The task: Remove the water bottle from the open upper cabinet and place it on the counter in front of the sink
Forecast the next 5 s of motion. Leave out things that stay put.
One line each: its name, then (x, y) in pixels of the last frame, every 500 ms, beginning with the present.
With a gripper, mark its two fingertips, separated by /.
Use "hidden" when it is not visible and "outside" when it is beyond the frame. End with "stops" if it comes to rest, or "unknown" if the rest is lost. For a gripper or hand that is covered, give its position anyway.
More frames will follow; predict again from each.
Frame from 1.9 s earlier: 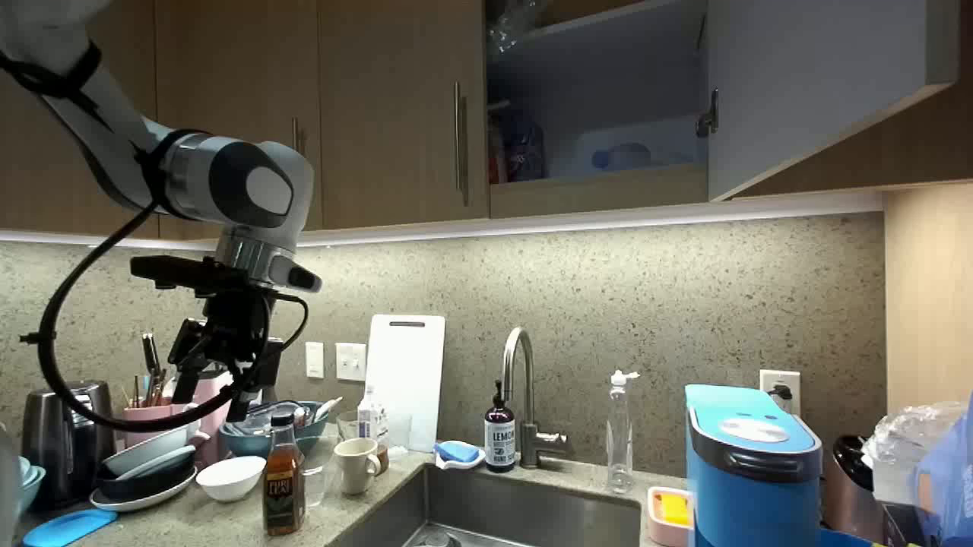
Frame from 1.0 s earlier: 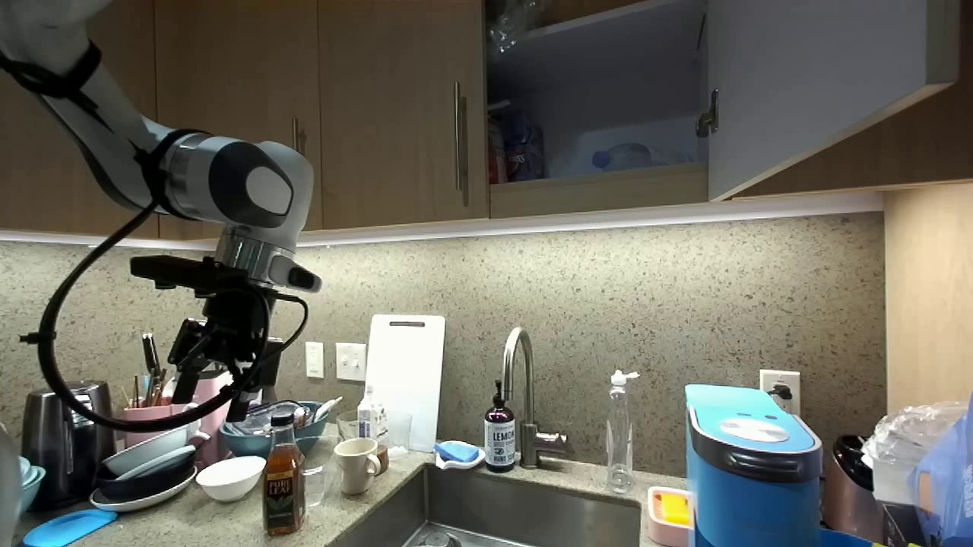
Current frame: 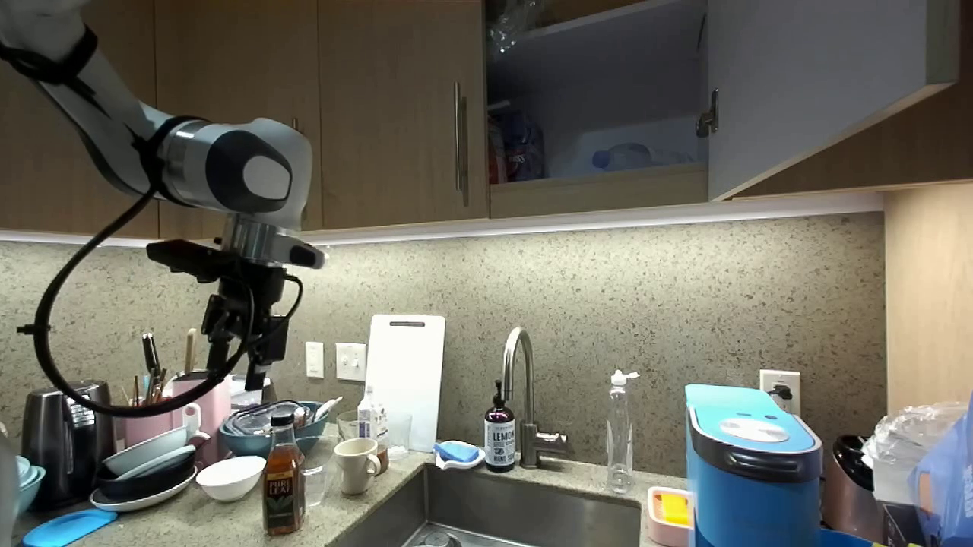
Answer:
gripper: (250, 390)/(215, 371) (265, 347)/(240, 327) (318, 327)/(300, 306) (404, 279)/(392, 254) (421, 262)/(408, 236) (512, 183)/(495, 158) (533, 167)/(515, 142) (558, 123)/(540, 92) (578, 112)/(561, 81) (577, 112)/(561, 81) (609, 101)/(593, 69)

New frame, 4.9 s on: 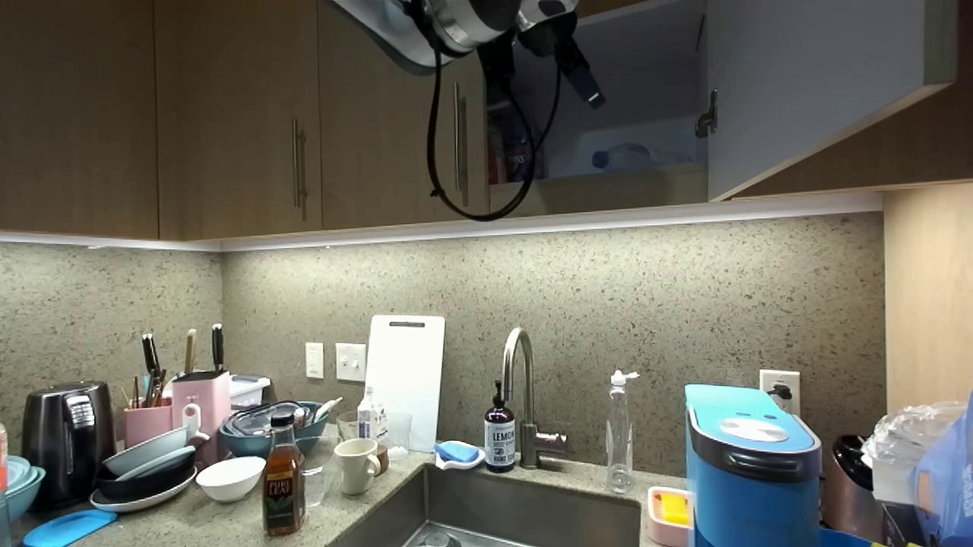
gripper: (600, 103)/(584, 72) (620, 101)/(604, 70) (613, 112)/(599, 81) (614, 121)/(602, 94) (611, 122)/(600, 97) (590, 158)/(581, 134) (590, 171)/(580, 146) (595, 158)/(585, 131) (599, 159)/(588, 132) (611, 160)/(599, 133) (611, 168)/(599, 141)

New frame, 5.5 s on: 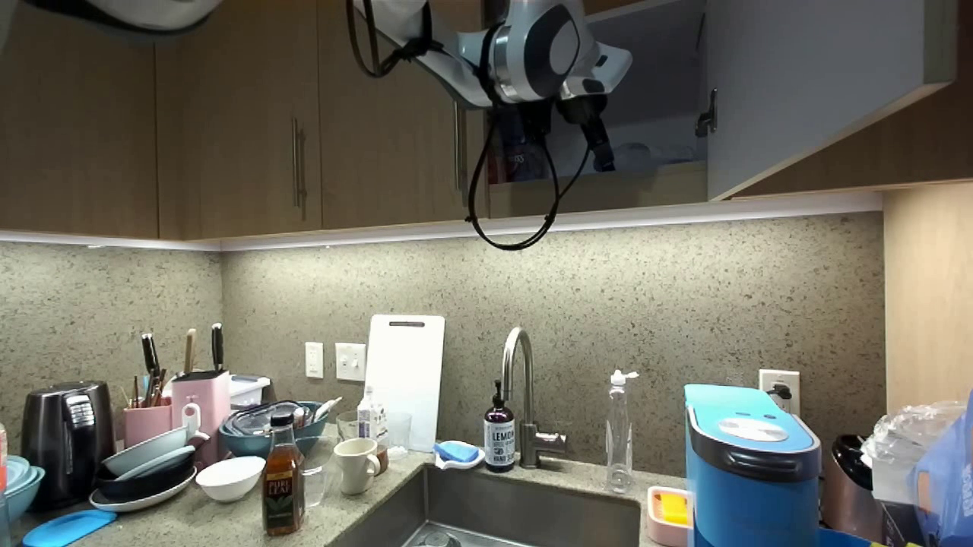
gripper: (609, 172)/(602, 154) (605, 166)/(603, 162) (603, 164)/(601, 158) (604, 176)/(599, 160) (604, 178)/(594, 151) (601, 178)/(591, 151) (600, 180)/(589, 153) (598, 183)/(589, 160) (598, 179)/(593, 166) (596, 165)/(591, 154) (580, 150)/(575, 140)

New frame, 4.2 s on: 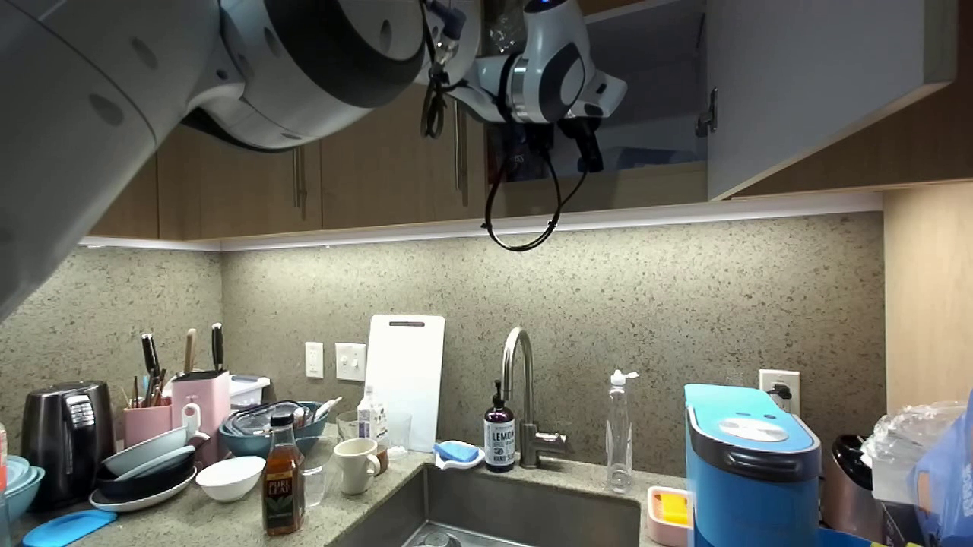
Evian water bottle with blue cap: (649, 166) (644, 154) (639, 142) (626, 140) (609, 147) (583, 139) (568, 126) (566, 130) (532, 126) (460, 162) (446, 177)
gripper: (597, 177)/(593, 165) (592, 152)/(587, 141) (577, 146)/(572, 138) (584, 140)/(578, 133) (560, 149)/(554, 143) (534, 131)/(526, 127) (518, 114)/(510, 111) (519, 120)/(510, 117) (487, 102)/(476, 100) (414, 120)/(402, 118) (414, 130)/(402, 127)

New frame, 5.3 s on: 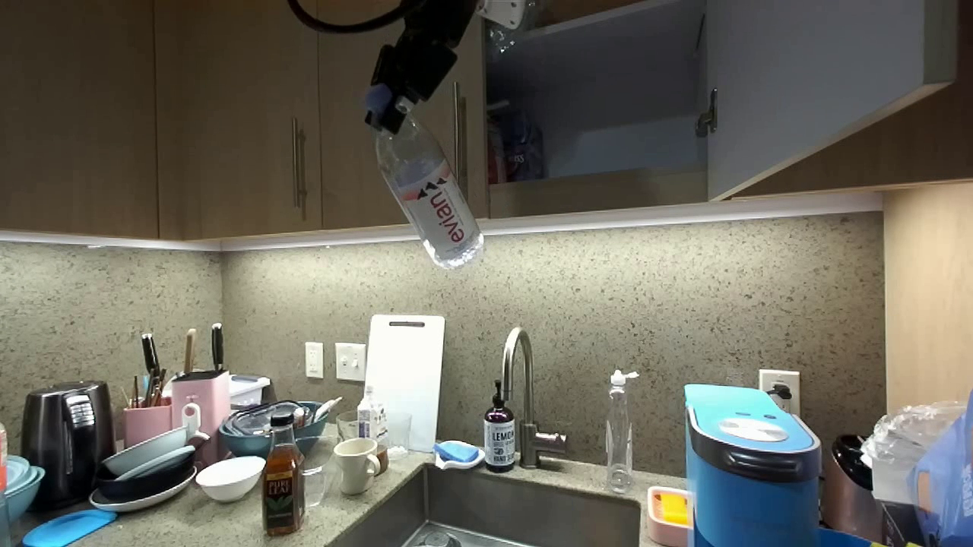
Evian water bottle with blue cap: (427, 185) (409, 198) (417, 202) (471, 243) (485, 289) (495, 292) (477, 369) (457, 447) (455, 458) (452, 482) (451, 503)
gripper: (389, 129)/(376, 127) (373, 120)/(359, 119) (383, 118)/(370, 117) (445, 153)/(427, 155) (479, 184)/(454, 187) (497, 179)/(466, 183) (489, 266)/(461, 266) (451, 373)/(426, 370) (451, 378)/(426, 374) (445, 417)/(420, 412) (454, 441)/(429, 436)

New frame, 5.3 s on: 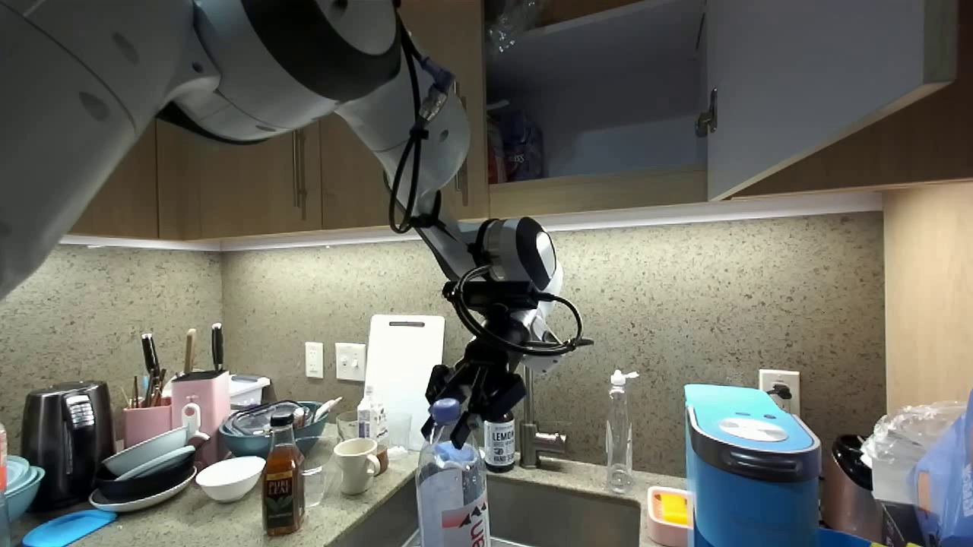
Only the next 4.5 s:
Evian water bottle with blue cap: (453, 508) (439, 526) (437, 538) (451, 544) stops
gripper: (454, 443)/(429, 438) (440, 463)/(416, 457) (439, 483)/(416, 477) (459, 497)/(435, 491) (461, 501)/(436, 494) (458, 492)/(434, 486) (460, 487)/(433, 480) (485, 482)/(433, 472) (494, 482)/(438, 472) (494, 483)/(437, 472)

